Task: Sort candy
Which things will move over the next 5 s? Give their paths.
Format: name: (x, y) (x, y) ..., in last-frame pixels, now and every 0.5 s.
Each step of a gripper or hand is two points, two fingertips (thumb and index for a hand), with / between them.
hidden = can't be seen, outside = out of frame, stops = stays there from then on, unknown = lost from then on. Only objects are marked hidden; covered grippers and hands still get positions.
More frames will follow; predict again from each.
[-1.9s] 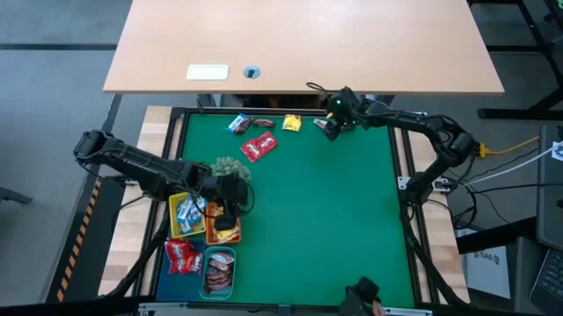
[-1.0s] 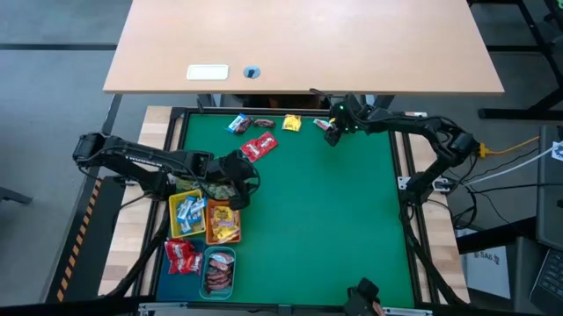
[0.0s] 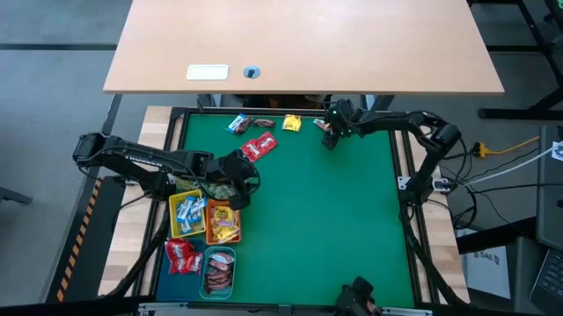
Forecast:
white and red candy bar: (324, 126) (315, 137) (306, 149) (286, 171) (272, 178) (268, 181) (267, 182) (264, 188) (246, 220) (219, 259) (209, 264)
robot's left gripper: (259, 177)/(260, 185) (259, 177)/(260, 185) (261, 171)/(262, 179) (263, 162)/(266, 170) (265, 173)/(267, 181) (262, 176)/(264, 184) (262, 182)/(262, 186) (262, 183)/(262, 185) (248, 218)/(247, 220) (214, 258)/(214, 260) (213, 256)/(214, 261)
robot's right gripper: (326, 135)/(333, 126) (329, 131)/(329, 131) (313, 151)/(313, 150) (293, 177)/(293, 176) (273, 181)/(273, 181) (272, 184)/(272, 184) (272, 183)/(272, 183) (272, 183)/(271, 173) (276, 178)/(276, 166) stops

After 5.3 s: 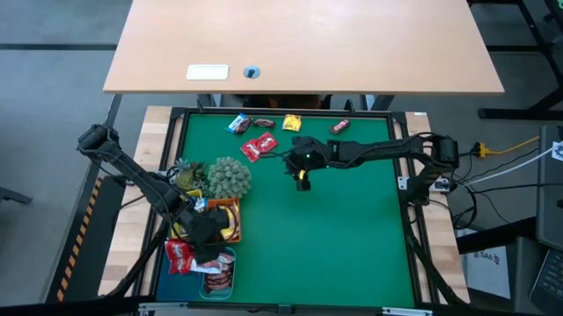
brown wrapped candy: (340, 126) hidden (340, 126) (340, 126) (339, 127) (330, 133) (298, 154) (276, 164) (268, 167) stops
hand on the right: outside outside (368, 297)/(376, 284) (366, 294)/(371, 281) (364, 295)/(368, 281) (357, 309)/(368, 300) outside outside outside outside outside
robot's left gripper: (225, 243)/(225, 250) (251, 194)/(251, 202) (256, 157)/(258, 164) (255, 154)/(258, 161) (255, 154)/(258, 161) (255, 154)/(258, 161) (257, 154)/(259, 161) (261, 163)/(261, 170) (265, 165)/(264, 172) (266, 168)/(265, 176) (265, 171)/(265, 175)
robot's right gripper: (284, 171)/(283, 159) (315, 137)/(317, 127) (332, 120)/(335, 111) (338, 130)/(337, 121) (339, 134)/(338, 126) (329, 141)/(329, 139) (298, 163)/(297, 160) (271, 170)/(270, 166) (265, 174)/(264, 171) stops

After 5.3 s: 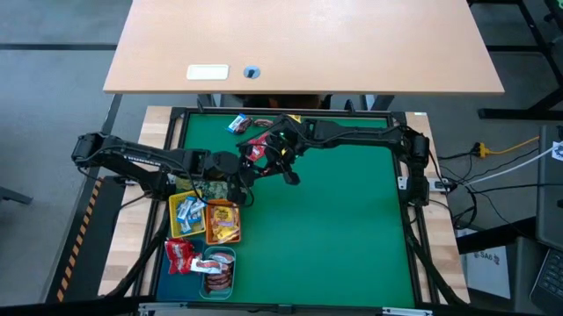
white and red candy bar: (207, 266) (207, 266) (207, 266) (207, 266) (206, 269) (205, 272) (205, 275) (207, 279) (209, 282) stops
brown wrapped candy: (267, 169) (267, 171) (267, 178) (267, 191) (253, 219) (234, 251) (219, 277) stops
robot's left gripper: (265, 172)/(265, 174) (264, 173)/(264, 174) (265, 175)/(265, 176) (265, 185)/(264, 186) (233, 241)/(233, 242) (217, 262)/(217, 264) (210, 253)/(211, 259) (240, 199)/(241, 207) (242, 174)/(246, 180) stops
robot's right gripper: (265, 178)/(263, 175) (264, 179)/(262, 172) (265, 176)/(262, 163) (290, 181)/(286, 168) (292, 181)/(288, 168) (292, 181)/(288, 168) (292, 181)/(288, 168) (294, 155)/(292, 142) (293, 123)/(294, 110) (285, 117)/(288, 106) (289, 126)/(293, 117)

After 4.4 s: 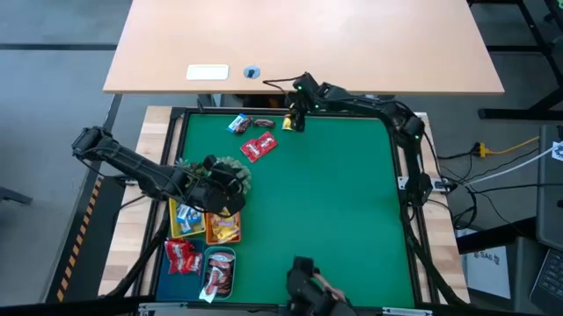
yellow candy packet: (292, 123) (292, 123) (291, 123) (289, 123) (285, 131) (263, 157) (248, 180) (233, 202) (221, 219) (224, 216) (224, 214)
hand on the right: (312, 291)/(315, 275) (311, 287)/(318, 274) (311, 289)/(318, 276) (311, 291)/(318, 279) (304, 299)/(311, 288) outside outside outside outside outside outside
robot's left gripper: (243, 170)/(247, 176) (243, 170)/(247, 176) (243, 171)/(247, 177) (243, 171)/(247, 178) (243, 171)/(247, 178) (241, 167)/(244, 174) (215, 152)/(217, 159) (208, 147)/(211, 154) (208, 147)/(211, 154) (208, 149)/(211, 156) (210, 155)/(212, 162)
robot's right gripper: (287, 117)/(290, 106) (290, 125)/(293, 115) (290, 127)/(293, 119) (290, 125)/(291, 124) (286, 131)/(286, 130) (265, 157)/(264, 155) (237, 194)/(236, 192) (222, 221)/(221, 219) (222, 222)/(219, 215) (223, 216)/(219, 203) (246, 169)/(243, 158)

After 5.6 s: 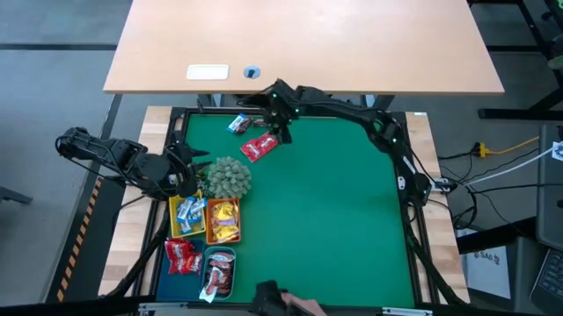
hand on the right: (278, 307)/(282, 294) (276, 308)/(280, 296) (268, 312)/(273, 303) outside outside outside outside outside outside outside outside
robot's left gripper: (210, 155)/(212, 162) (210, 154)/(212, 162) (210, 154)/(212, 162) (210, 154)/(212, 162) (214, 134)/(219, 141) (226, 116)/(231, 121) (228, 111)/(233, 115) (233, 118)/(238, 121) (237, 121)/(242, 125) (237, 125)/(242, 128) (239, 126)/(244, 128)
robot's right gripper: (268, 135)/(267, 126) (267, 144)/(266, 135) (259, 145)/(259, 136) (251, 148)/(252, 138) (254, 137)/(255, 126) (257, 127)/(258, 116) (256, 130)/(257, 119) (256, 134)/(257, 123) (260, 137)/(261, 126) (260, 140)/(260, 129) (258, 144)/(259, 133)

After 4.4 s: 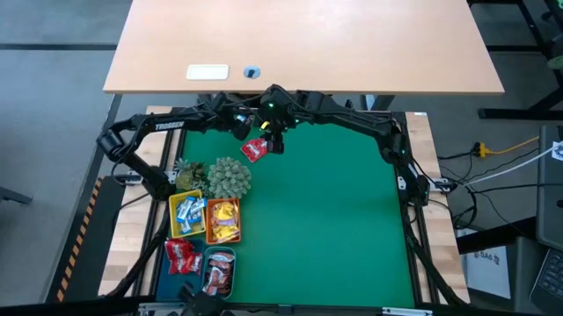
brown wrapped candy: hidden hidden hidden hidden (234, 138) (226, 168) (214, 217) (214, 250) (215, 259) (213, 260) (210, 259)
robot's left gripper: (238, 122)/(242, 125) (239, 126)/(243, 129) (240, 126)/(243, 128) (242, 127)/(242, 127) (234, 130)/(234, 130) (218, 168)/(218, 168) (202, 218)/(202, 218) (203, 251)/(203, 251) (204, 256)/(205, 259) (212, 251)/(213, 254) (229, 226)/(230, 230)
robot's right gripper: (260, 138)/(261, 127) (258, 144)/(258, 133) (258, 144)/(259, 133) (270, 148)/(269, 138) (278, 146)/(278, 135) (278, 146)/(278, 135) (279, 145)/(278, 135) (279, 145)/(278, 135) (279, 145)/(278, 135) (279, 145)/(278, 135) (283, 140)/(282, 129)

